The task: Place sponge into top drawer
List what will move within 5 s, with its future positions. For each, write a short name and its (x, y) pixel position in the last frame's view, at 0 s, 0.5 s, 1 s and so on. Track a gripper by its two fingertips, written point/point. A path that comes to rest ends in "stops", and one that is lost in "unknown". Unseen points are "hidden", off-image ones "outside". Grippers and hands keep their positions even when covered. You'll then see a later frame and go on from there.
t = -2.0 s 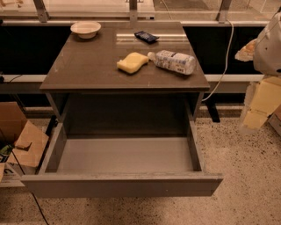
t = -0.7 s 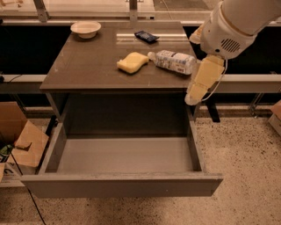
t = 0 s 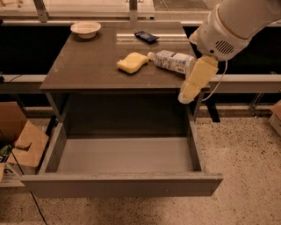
robot gripper with yellow fingers: (183, 101)/(191, 40) (161, 92)/(179, 40) (146, 87)/(167, 42) (136, 83)/(156, 43) (125, 80)/(144, 45) (124, 78)/(144, 46) (124, 76)/(144, 48) (121, 75)/(140, 50) (117, 75)/(138, 51) (114, 75)/(136, 52) (115, 74)/(134, 55)

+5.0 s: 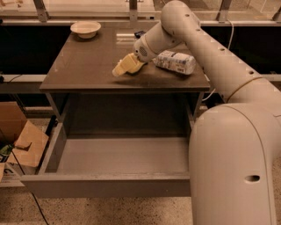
yellow sponge: (133, 63) (130, 66) (131, 65) (135, 62) (142, 59) (145, 75) (147, 96) (142, 119) (136, 134) (129, 144) (123, 154)
robot gripper with yellow fingers: (115, 74)/(134, 55) (118, 72)/(127, 63) (118, 70)/(126, 63) (122, 66)/(130, 59) (130, 61)/(137, 54) (132, 76)/(139, 68) (134, 97)/(140, 88) (128, 119)/(135, 111) (123, 134)/(129, 126) (118, 144)/(124, 137) (112, 151)/(123, 140)

